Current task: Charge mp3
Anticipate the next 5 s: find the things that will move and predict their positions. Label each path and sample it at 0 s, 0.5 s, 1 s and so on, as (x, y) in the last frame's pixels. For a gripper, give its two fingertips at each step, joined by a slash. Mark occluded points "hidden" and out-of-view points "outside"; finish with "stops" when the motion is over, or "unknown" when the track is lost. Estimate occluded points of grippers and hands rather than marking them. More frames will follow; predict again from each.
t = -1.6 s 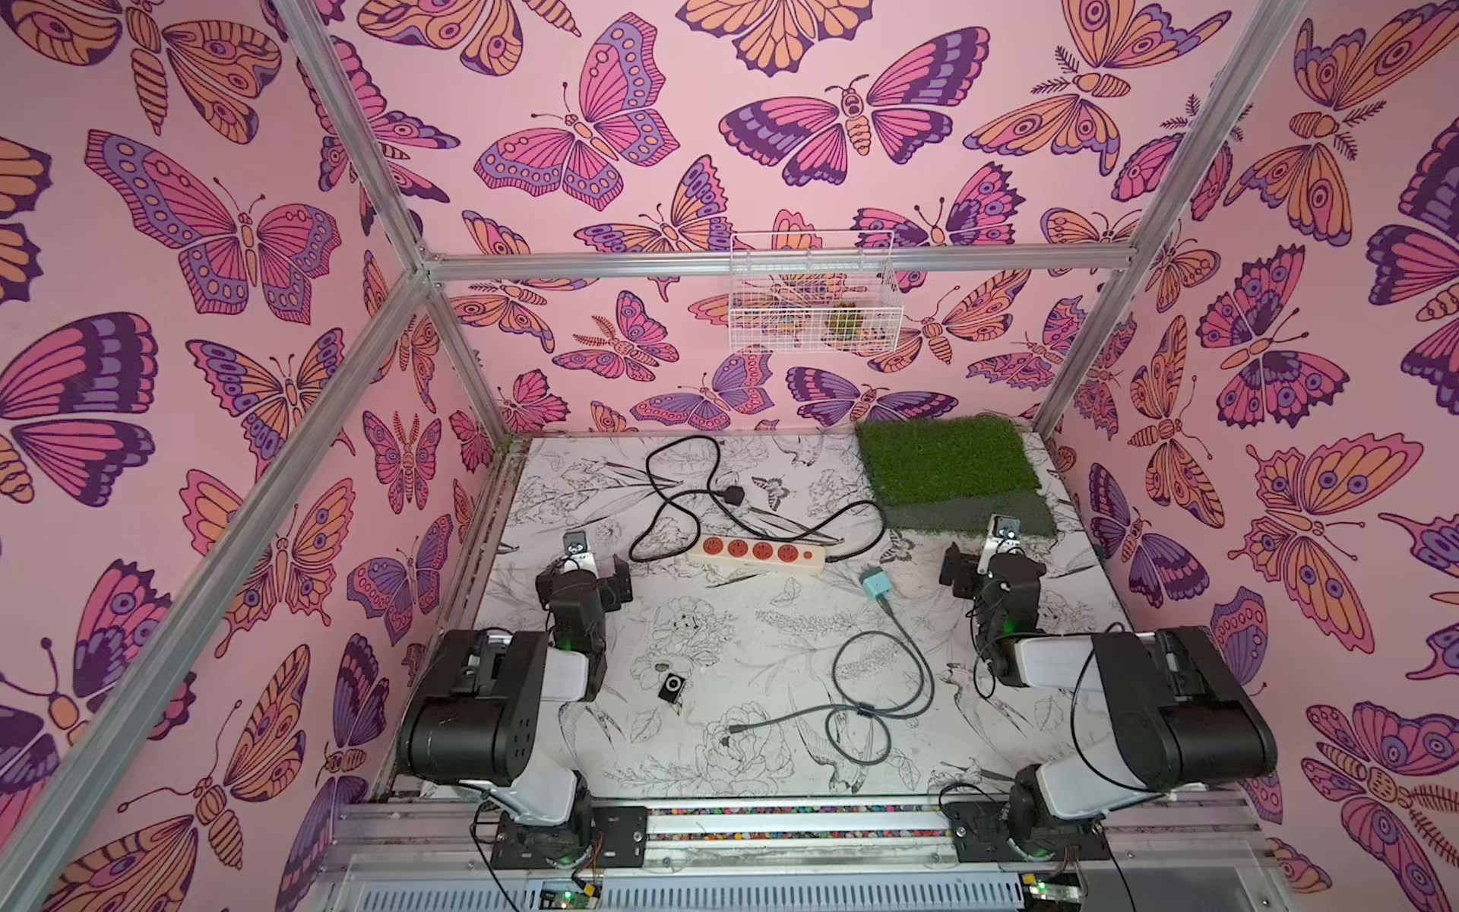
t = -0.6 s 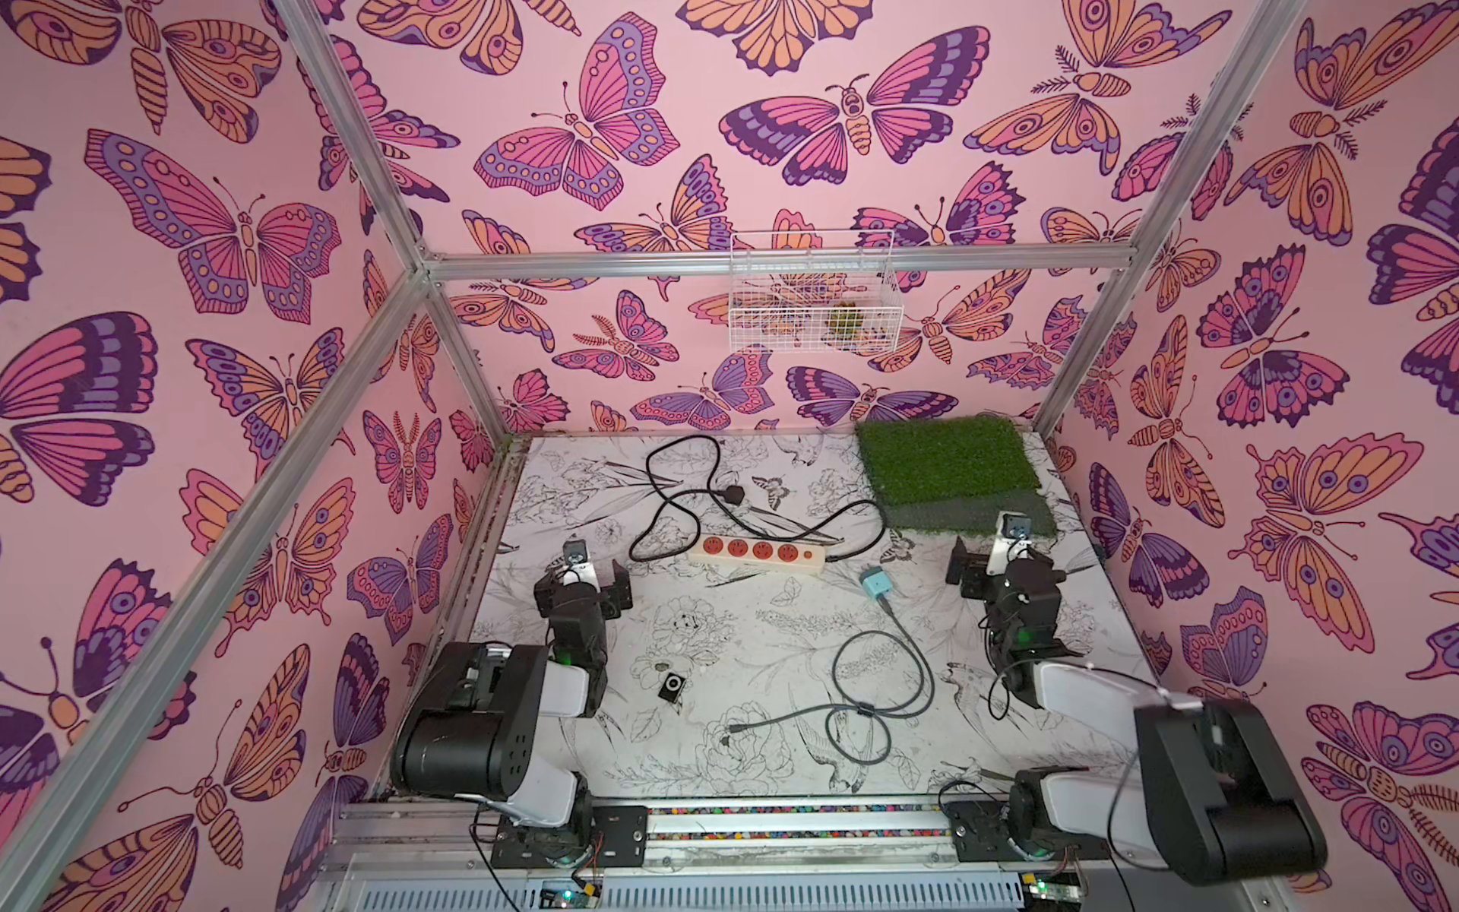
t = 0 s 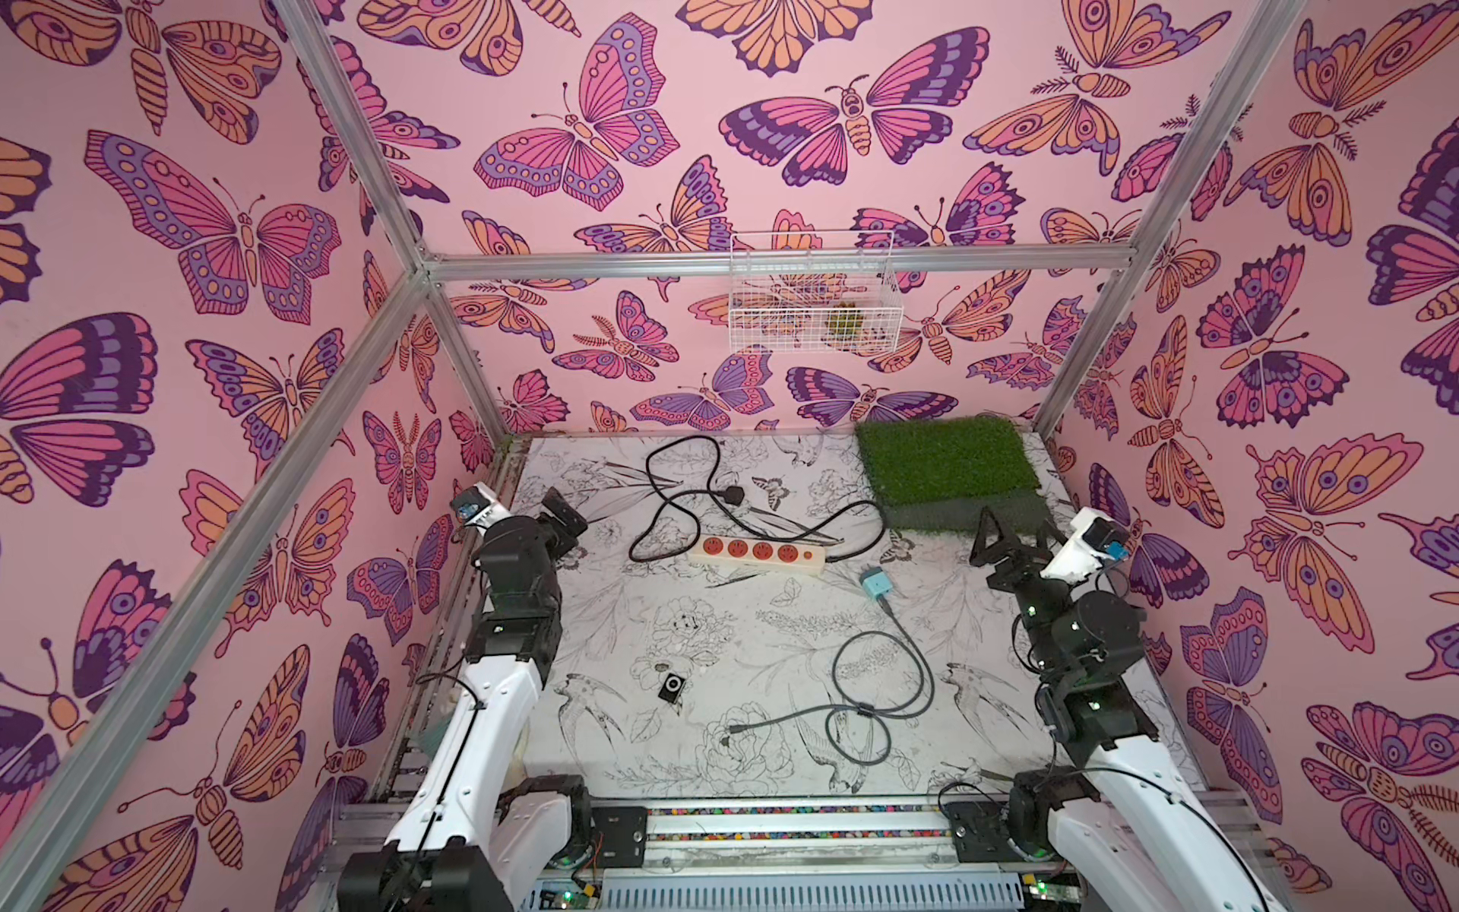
robot's left gripper: (506, 528)/(555, 491) (555, 547)/(573, 495) (574, 609)/(604, 555) (591, 701)/(634, 646) (625, 711)/(666, 657) (645, 714)/(682, 668) (658, 710)/(688, 671) (662, 709)/(688, 676) stops
robot's right gripper: (985, 506)/(1038, 521) (968, 514)/(1014, 529) (958, 521)/(1004, 534) (940, 529)/(991, 541) (919, 536)/(971, 543) (908, 537)/(961, 541) (903, 540)/(956, 541) stops

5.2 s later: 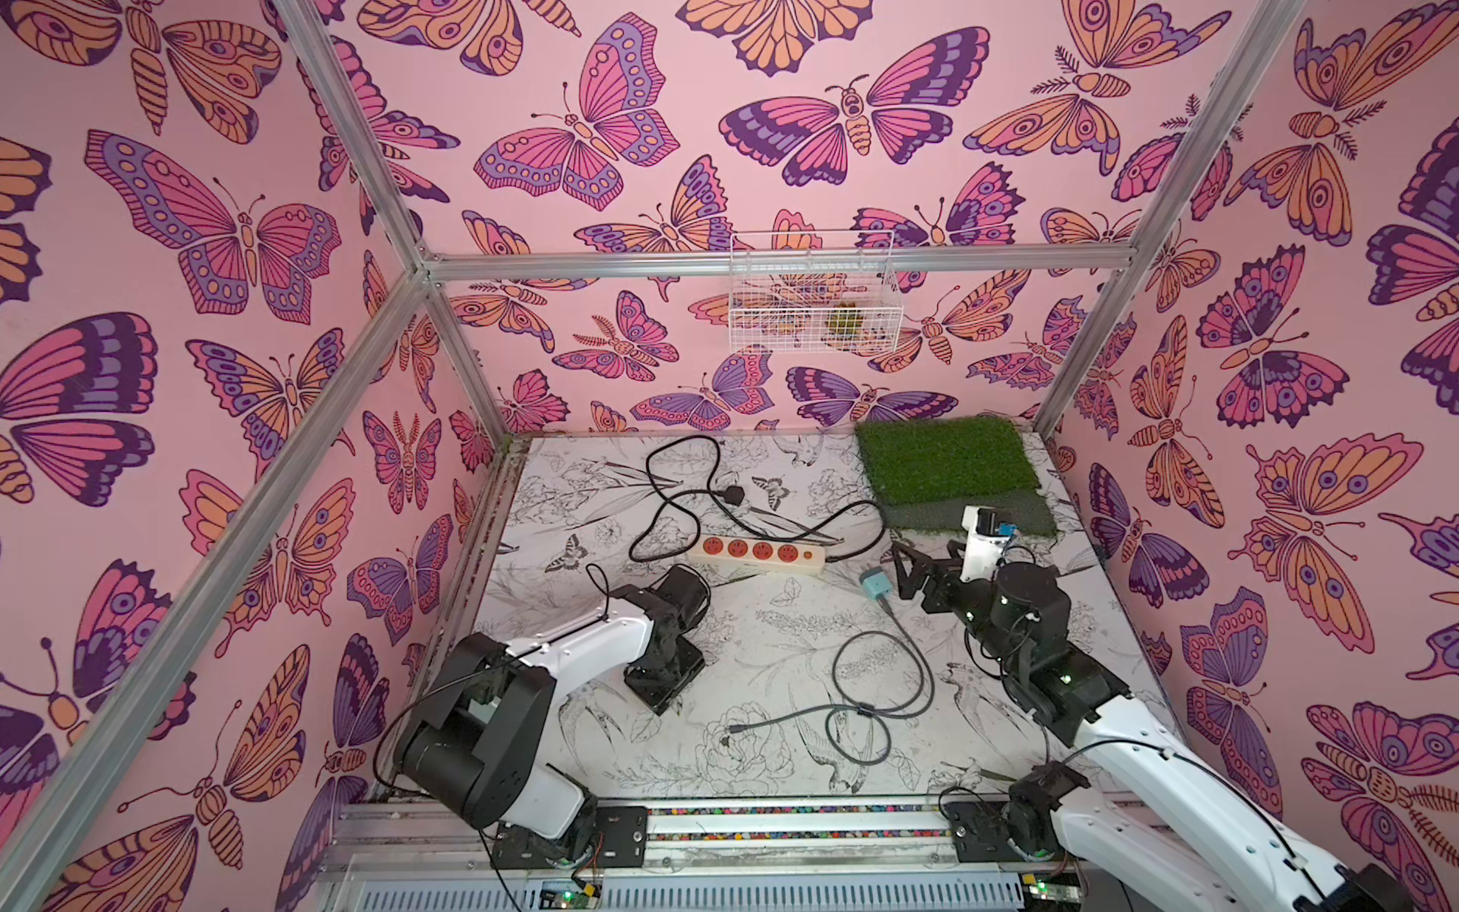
small black mp3 player: hidden hidden (670, 686) (670, 686) (670, 686) (670, 686) (669, 683) (657, 671) (642, 662) stops
robot's left gripper: (665, 704)/(687, 678) (661, 703)/(699, 660) (647, 709)/(684, 673) (652, 707)/(677, 683) (655, 705)/(677, 684) (658, 702)/(676, 685) (661, 698)/(678, 681) (648, 678)/(662, 659) (637, 673)/(651, 653) stops
robot's right gripper: (894, 545)/(948, 544) (891, 546)/(945, 544) (891, 547)/(945, 544) (891, 547)/(946, 544) (892, 547)/(946, 544) (890, 548)/(944, 545) (881, 553)/(934, 547) (788, 658)/(814, 624) (753, 699)/(763, 670) (741, 731)/(746, 707) (740, 736)/(744, 715)

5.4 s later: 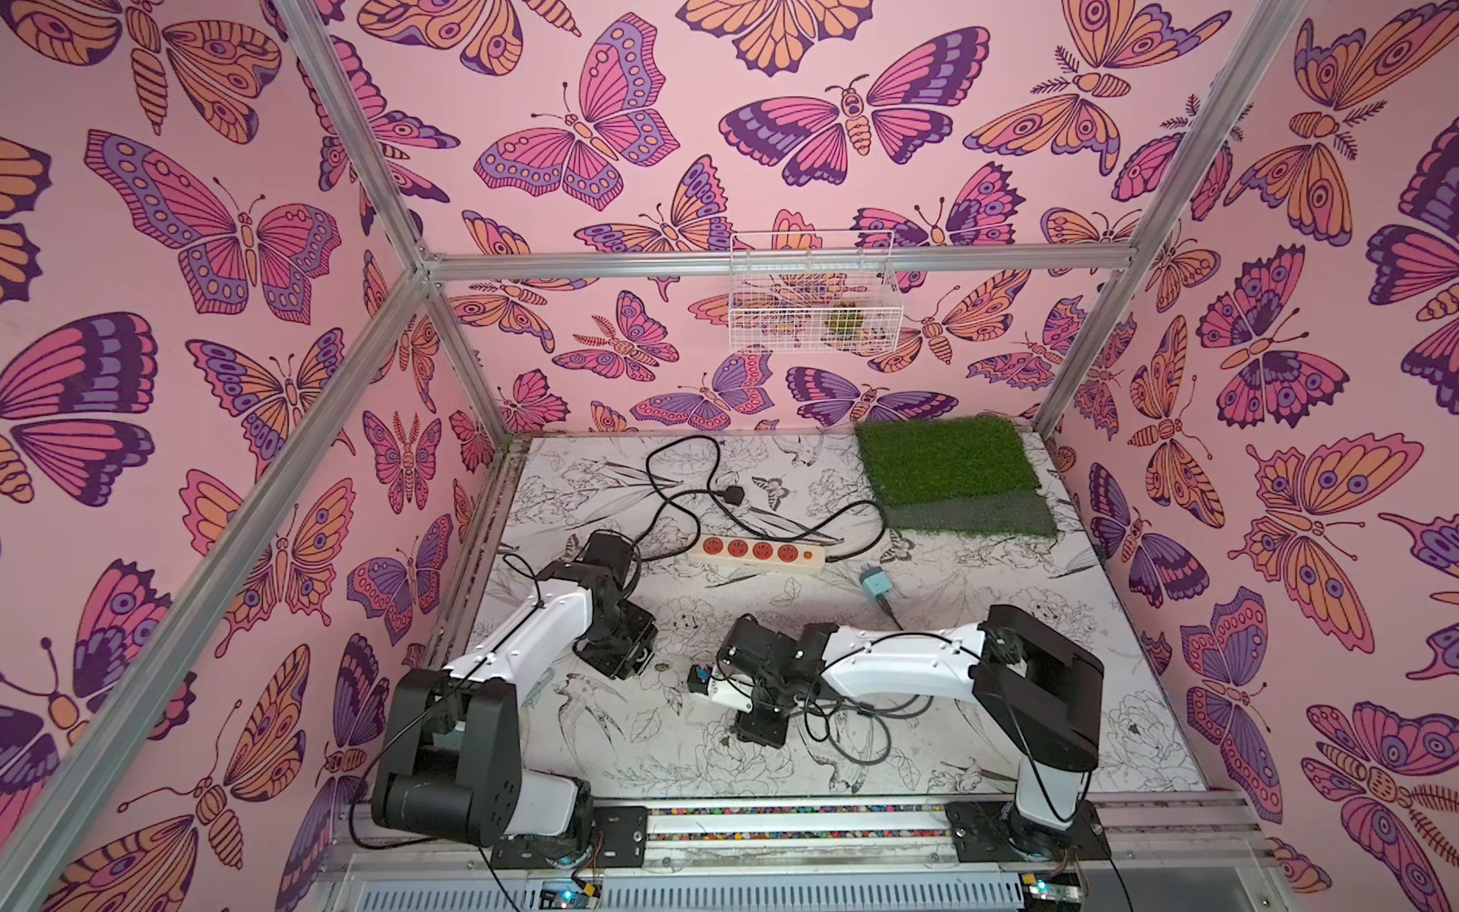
robot's right gripper: (741, 740)/(745, 720) (732, 731)/(735, 718) (732, 732)/(736, 718) (739, 734)/(744, 717) (738, 732)/(742, 717) (738, 728)/(742, 717) (737, 723)/(739, 717) (734, 721)/(737, 715) (734, 720)/(736, 714) (735, 714)/(737, 708) (738, 706)/(740, 701)

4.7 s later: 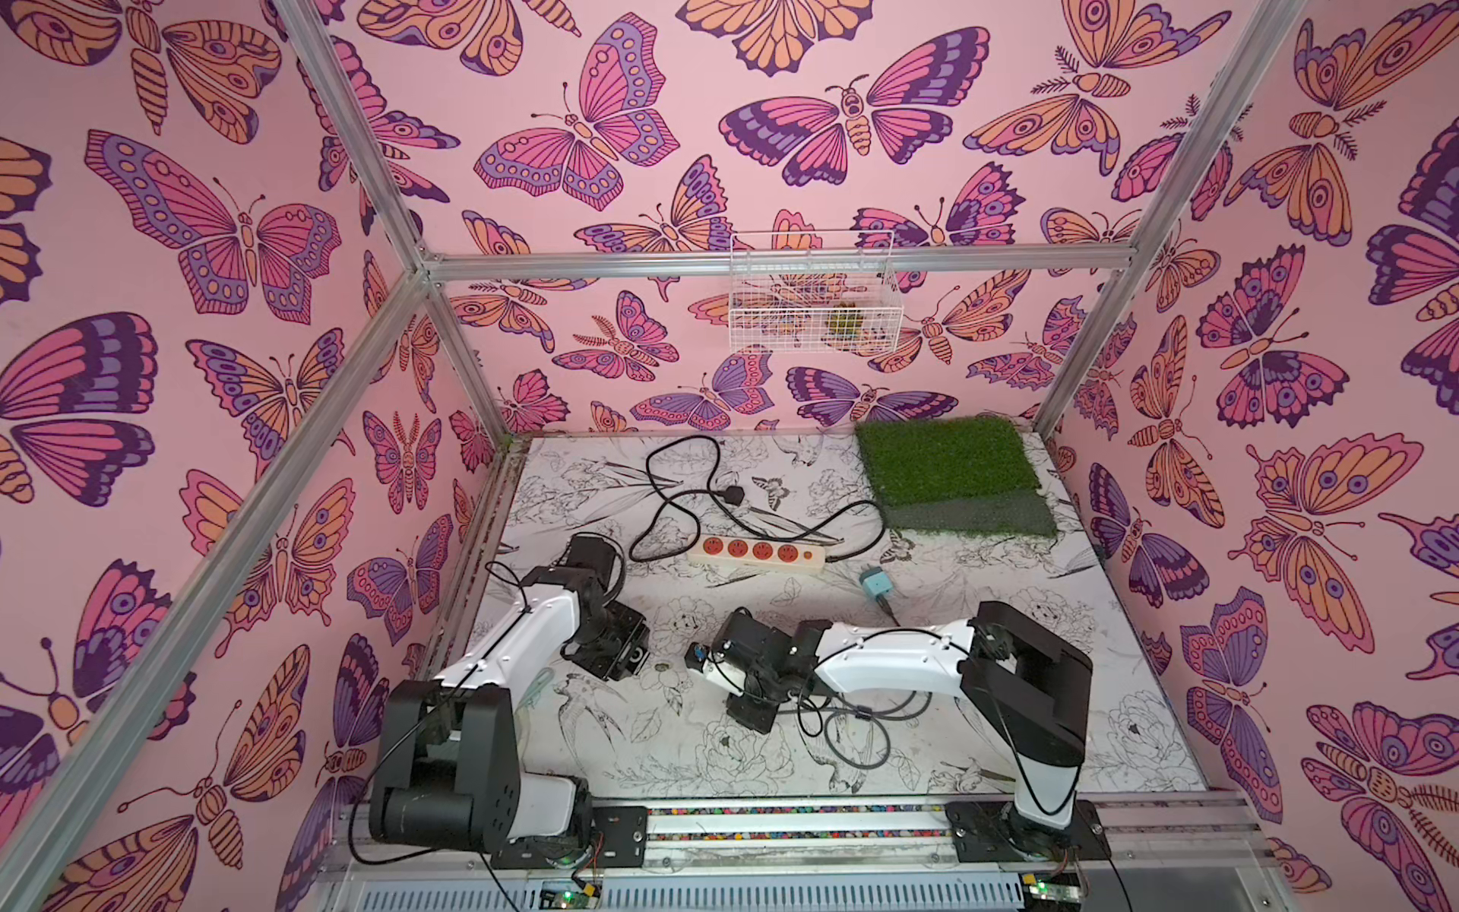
small black mp3 player: (634, 659) (638, 653) (646, 636) (656, 610) (662, 601) (665, 600) (671, 601) (682, 604) stops
grey USB cable: (862, 695) (865, 694) (867, 691) (863, 684) (854, 678) (848, 676) (842, 674) (832, 669) (822, 663) stops
robot's left gripper: (630, 669)/(643, 647) (629, 670)/(642, 648) (643, 644)/(654, 622) (659, 620)/(667, 601) (663, 612)/(669, 594) (664, 607)/(669, 592) (670, 606)/(676, 592) (679, 610)/(685, 598) (688, 606)/(694, 596) stops
robot's right gripper: (736, 711)/(740, 702) (738, 706)/(740, 700) (751, 694)/(753, 689) (749, 677)/(751, 673) (754, 664)/(755, 661) (752, 661)/(751, 658) (749, 659)/(749, 657) (733, 646)/(733, 645) (724, 632)/(723, 631) stops

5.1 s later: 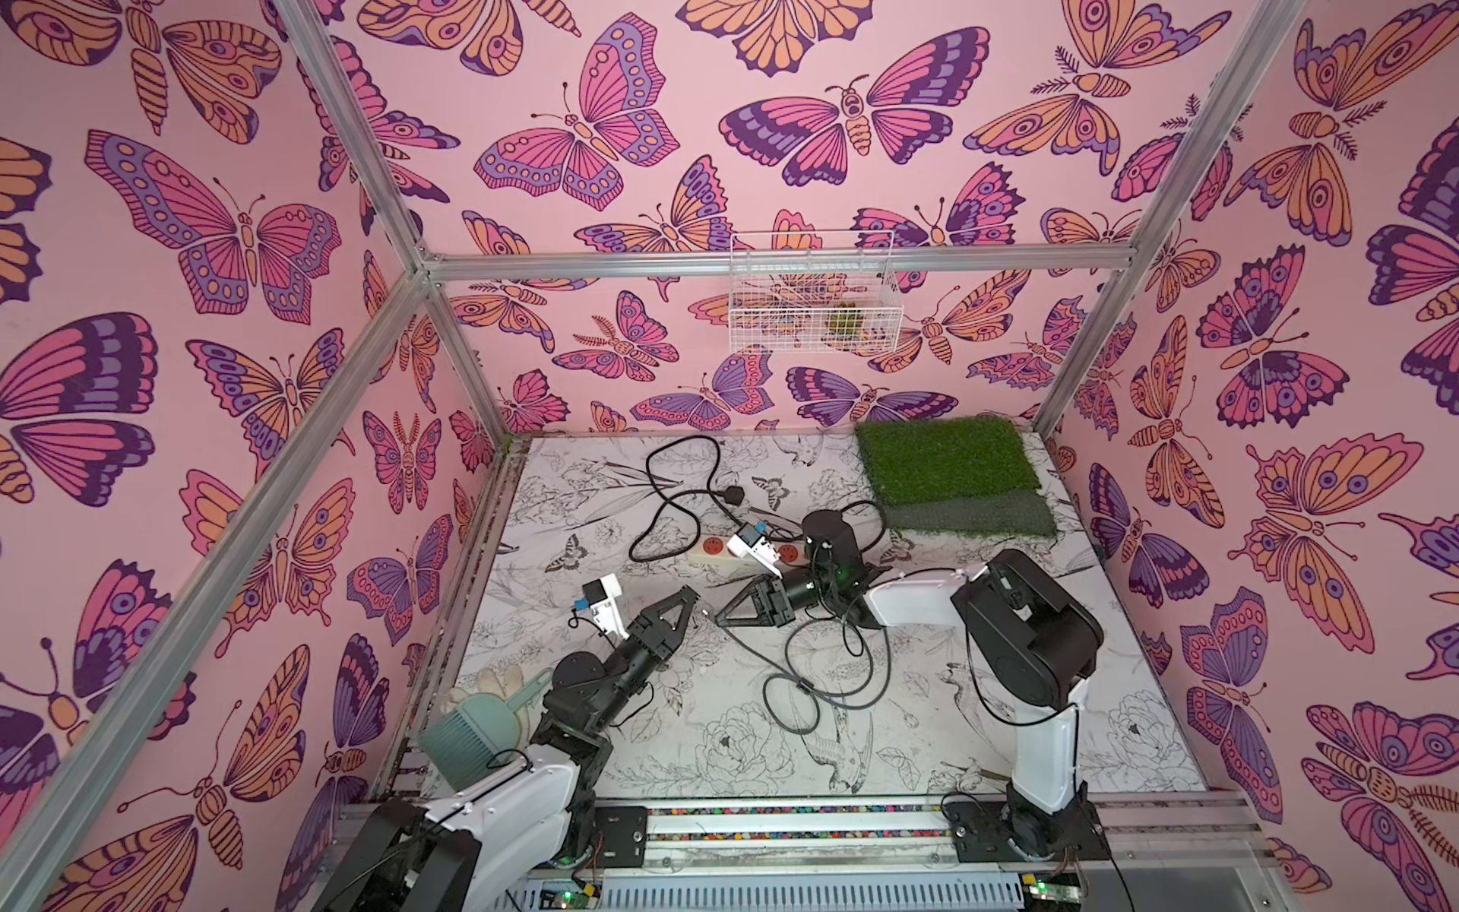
robot's right gripper: (718, 623)/(718, 622) (718, 622)/(718, 621) (717, 619)/(717, 618) (717, 618)/(717, 617) (717, 617)/(717, 617) (717, 616)/(716, 615) (717, 614)/(716, 613) (716, 609)/(715, 608) (714, 605)/(713, 605) (714, 605)/(713, 604) (731, 589)/(729, 582)

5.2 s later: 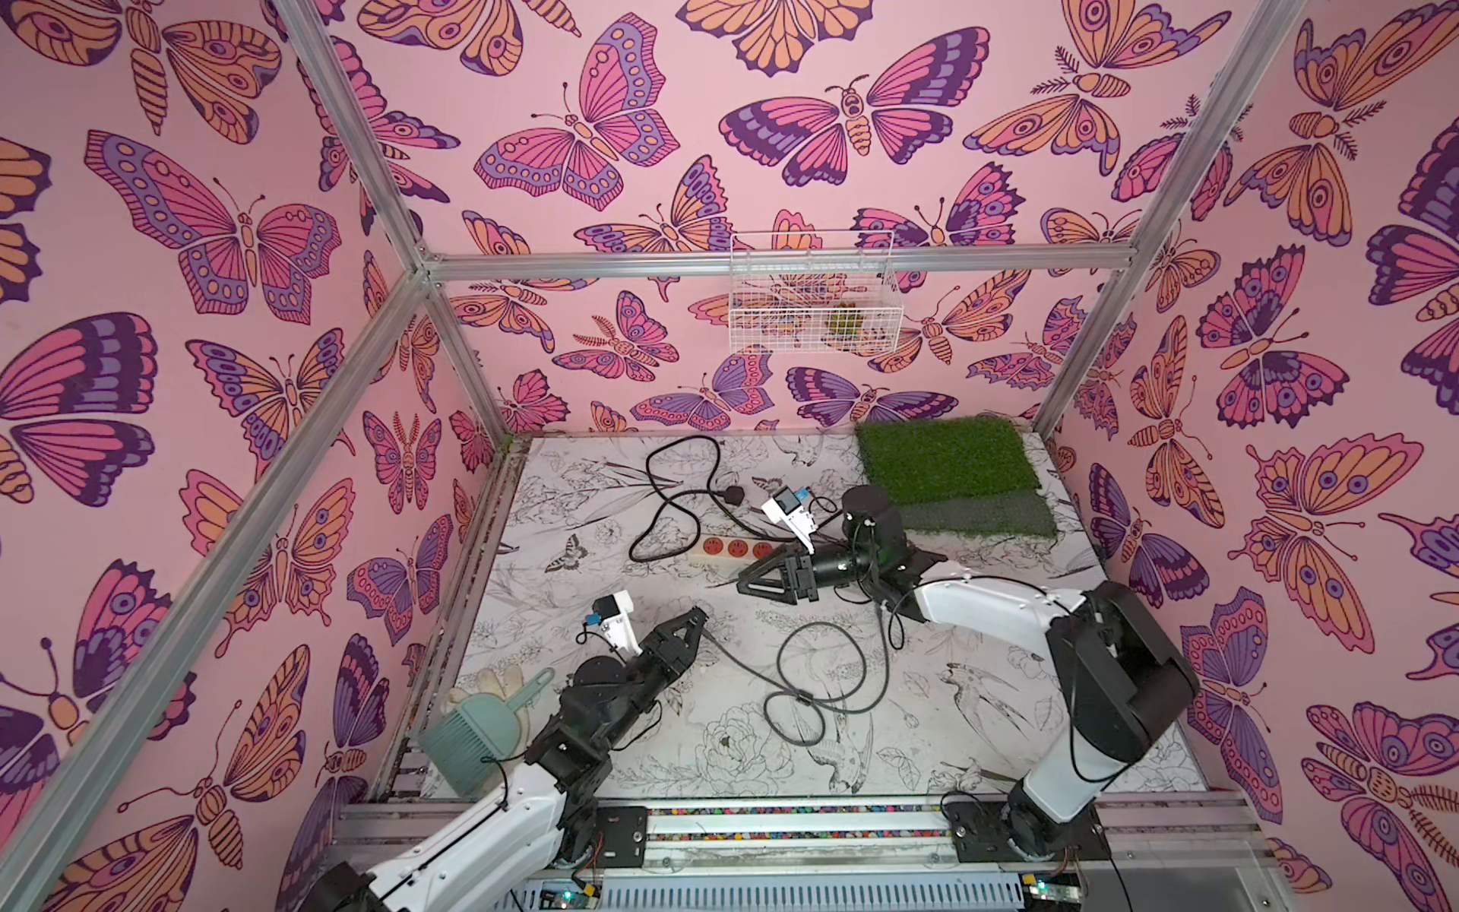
small black mp3 player: (695, 620) hidden hidden hidden hidden hidden hidden (675, 695) stops
grey USB cable: (812, 670) (818, 680) (823, 687) (825, 689) (828, 689) (828, 689) (828, 689) (828, 689) (828, 691) (820, 697) (807, 705)
robot's left gripper: (692, 620)/(700, 612) (684, 662)/(698, 649) (682, 664)/(698, 650) (684, 675)/(702, 660) (679, 676)/(711, 650) (668, 678)/(712, 642) (657, 677)/(703, 640) (650, 679)/(698, 641) (650, 677)/(698, 639) (657, 671)/(703, 633) (675, 651)/(714, 611)
robot's right gripper: (740, 588)/(742, 577) (785, 587)/(810, 578) (851, 592)/(888, 585) (868, 590)/(905, 584) (869, 594)/(903, 590) (871, 589)/(901, 587) (871, 584)/(895, 584) (870, 584)/(894, 583) (871, 587)/(895, 587) (833, 584)/(855, 582) (774, 630)/(788, 620)

